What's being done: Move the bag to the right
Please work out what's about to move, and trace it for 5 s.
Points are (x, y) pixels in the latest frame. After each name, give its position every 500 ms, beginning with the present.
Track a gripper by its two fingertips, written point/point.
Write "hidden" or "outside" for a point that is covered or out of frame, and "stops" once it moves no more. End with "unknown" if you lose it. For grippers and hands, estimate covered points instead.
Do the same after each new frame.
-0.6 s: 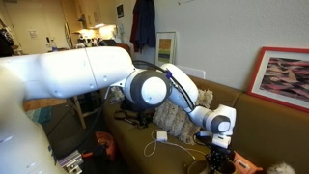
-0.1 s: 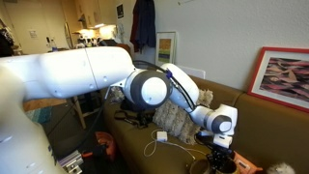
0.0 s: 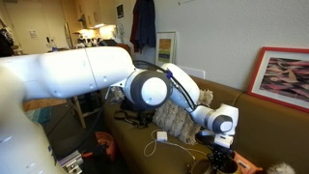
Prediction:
woven basket bag: (220, 168) (242, 164) (266, 162) (289, 172) hidden hidden hidden hidden hidden hidden hidden
gripper: (216, 172)/(218, 172) (234, 158)/(236, 157) (250, 160)/(253, 160) outside outside outside outside outside stops

